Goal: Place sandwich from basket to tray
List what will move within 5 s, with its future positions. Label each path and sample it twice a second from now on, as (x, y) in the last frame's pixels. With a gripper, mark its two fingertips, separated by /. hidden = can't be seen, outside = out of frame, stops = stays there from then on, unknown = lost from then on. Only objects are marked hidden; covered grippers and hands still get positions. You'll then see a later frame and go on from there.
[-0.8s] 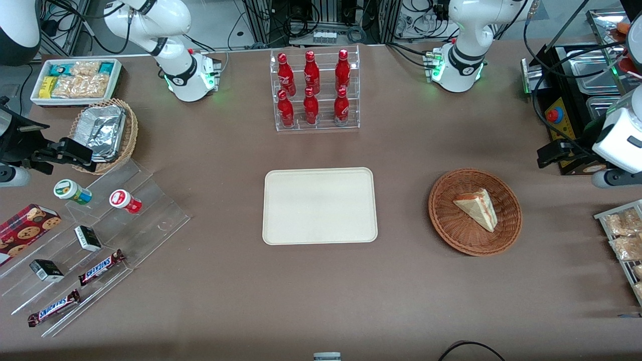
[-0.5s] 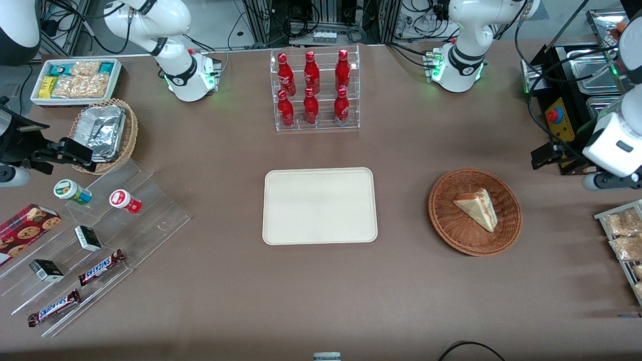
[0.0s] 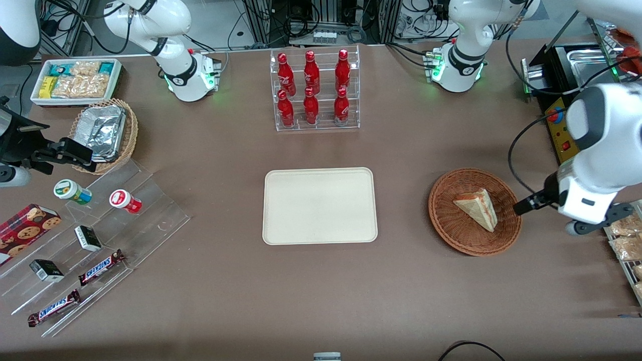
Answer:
triangular sandwich: (478, 208) (478, 208) (478, 208) (478, 208) (478, 208) (478, 208) (479, 208) (465, 206) (414, 204) (351, 203) (329, 204)
gripper: (518, 210)/(548, 197) (497, 221)/(517, 202) (488, 219)/(505, 200) (479, 218)/(496, 200) (476, 214)/(492, 196) (472, 212)/(487, 195) (475, 207)/(481, 201) (478, 200)/(481, 197) (407, 189)/(412, 187) (342, 183)/(347, 183) (323, 191)/(328, 191)

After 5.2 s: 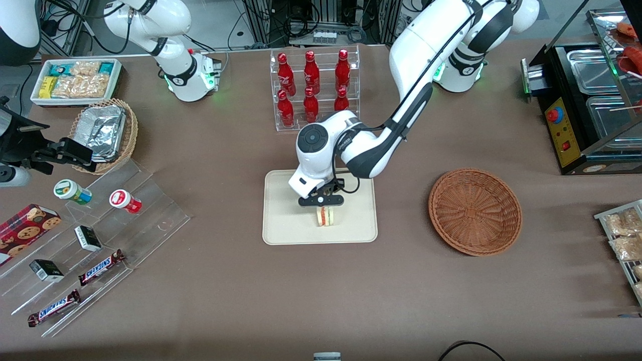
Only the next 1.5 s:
gripper: (322, 195)/(326, 195) (313, 200)/(329, 199) (357, 194)/(390, 185) (447, 180)/(486, 171)

